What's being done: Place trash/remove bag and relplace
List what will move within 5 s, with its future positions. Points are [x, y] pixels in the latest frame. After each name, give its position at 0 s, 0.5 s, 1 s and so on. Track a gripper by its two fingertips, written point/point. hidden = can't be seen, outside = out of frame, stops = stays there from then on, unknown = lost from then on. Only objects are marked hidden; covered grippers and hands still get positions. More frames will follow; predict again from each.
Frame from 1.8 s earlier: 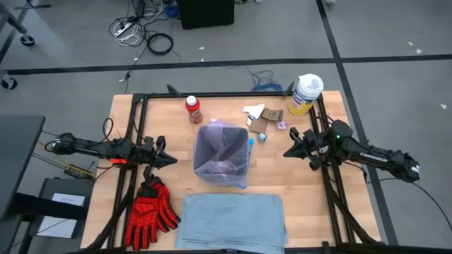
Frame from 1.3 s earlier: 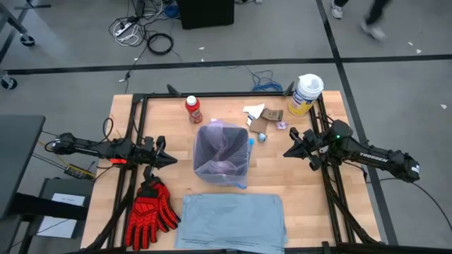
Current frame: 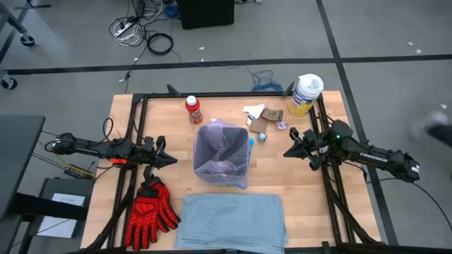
robot's left gripper: [177, 162]/[177, 163] [177, 163]/[177, 164] [177, 158]/[177, 159] [174, 151]/[174, 152] [167, 130]/[167, 131] [148, 113]/[148, 113] [150, 113]/[150, 114] [144, 107]/[144, 108] [158, 111]/[159, 112] [154, 95]/[158, 98] [160, 97]/[164, 99]
robot's right gripper: [285, 155]/[285, 155] [284, 154]/[284, 154] [281, 141]/[281, 141] [281, 141]/[281, 141] [292, 115]/[292, 115] [298, 106]/[298, 106] [302, 100]/[302, 100] [284, 107]/[284, 107] [271, 111]/[272, 110] [254, 108]/[258, 103] [259, 104]/[264, 99]

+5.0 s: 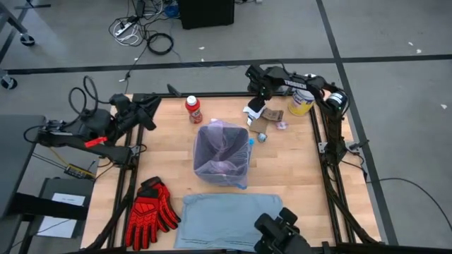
printed cardboard scrap: [272, 114] [271, 115] [273, 114] [276, 112] [276, 112] [276, 112] [276, 113] [268, 116] [234, 112] [221, 134] [226, 148]
white paper scrap: [254, 111] [251, 116] [249, 122] [248, 124] [247, 125] [247, 125] [247, 125] [246, 125] [246, 126] [246, 126] hidden
robot's left gripper: [160, 97]/[164, 99] [164, 98]/[168, 100] [170, 101]/[174, 104] [173, 103]/[177, 106] [177, 107]/[180, 110] [180, 110]/[184, 114] [181, 110]/[184, 114] [179, 111]/[183, 115] [178, 110]/[182, 113] [180, 112]/[184, 115] [183, 113]/[189, 118]
robot's right gripper: [259, 104]/[264, 99] [254, 113]/[259, 108] [256, 117]/[257, 117] [252, 108]/[252, 108] [253, 107]/[254, 105] [263, 114]/[271, 105] [266, 118]/[273, 113] [265, 116]/[265, 116] [231, 106]/[231, 106] [224, 138]/[224, 138] [225, 145]/[222, 138]

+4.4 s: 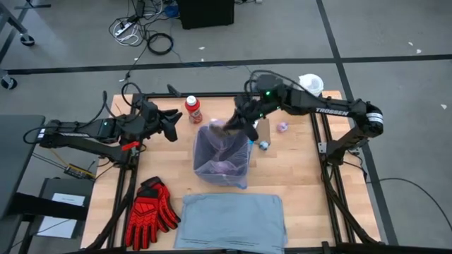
printed cardboard scrap: [220, 131] [226, 147] [228, 154] stops
robot's left gripper: [179, 111]/[183, 114] [183, 113]/[188, 118] [185, 115]/[190, 120] [186, 116]/[191, 121] [186, 117]/[191, 121] [185, 116]/[190, 120] [184, 114]/[190, 118] [184, 114]/[190, 118] [181, 109]/[187, 113] stops
robot's right gripper: [223, 130]/[223, 130] [223, 141]/[221, 135] [226, 117]/[227, 107] [253, 107]/[259, 101] [253, 121]/[259, 115] [249, 122]/[253, 118] [252, 119]/[252, 119] [250, 116]/[250, 116] [243, 111]/[243, 111] [242, 127]/[245, 122] [244, 131]/[247, 120]

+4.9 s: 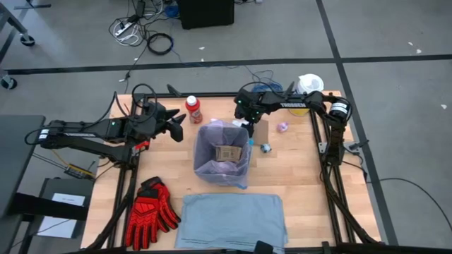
robot's right gripper: [243, 129]/[247, 119] [248, 134]/[250, 124] [250, 124]/[250, 124] [251, 107]/[251, 107] [256, 123]/[263, 117] [243, 126]/[252, 120] [243, 128]/[249, 125] [246, 127]/[246, 127] [246, 117]/[246, 117] [242, 118]/[243, 115] [241, 129]/[243, 116]

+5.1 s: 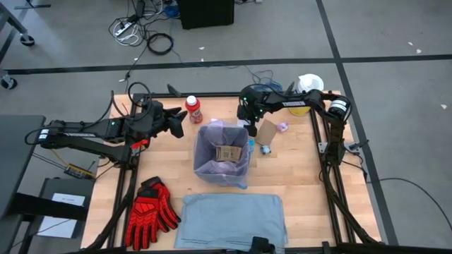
white paper scrap: [244, 124] [244, 123] [240, 125] [234, 130] [229, 136] [227, 147] [227, 152] stops
robot's left gripper: [182, 109]/[188, 112] [181, 108]/[187, 112] [181, 108]/[187, 112] [182, 106]/[188, 111] [182, 102]/[188, 107] [183, 95]/[189, 100] [182, 95]/[188, 100] [183, 95]/[190, 99] stops
robot's right gripper: [242, 131]/[244, 119] [246, 124]/[246, 124] [246, 107]/[246, 107] [242, 107]/[242, 107] [236, 131]/[236, 130] [233, 134]/[232, 122] [250, 103]/[256, 96] [248, 113]/[254, 106] [242, 115]/[247, 108] [244, 113]/[251, 107] [246, 118]/[252, 113]

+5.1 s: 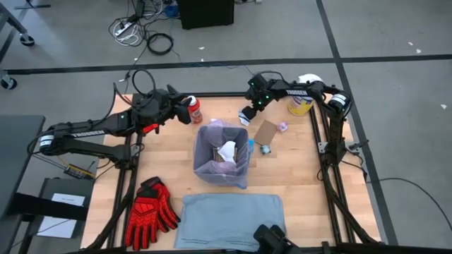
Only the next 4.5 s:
blue and white striped scrap: [244, 116] [244, 119] [247, 121] [248, 120] [248, 120] [247, 120] [246, 119] [255, 121] stops
robot's left gripper: [186, 96]/[192, 99] [187, 97]/[193, 100] [191, 100]/[196, 104] [191, 103]/[196, 107] stops
robot's right gripper: [247, 120]/[253, 116] [251, 118]/[252, 117] [254, 114]/[254, 114] [251, 103]/[251, 103] [249, 115]/[251, 112] [245, 123]/[250, 112] [247, 125]/[252, 117] [252, 121]/[252, 121] [248, 113]/[250, 110] [252, 119]/[255, 108]

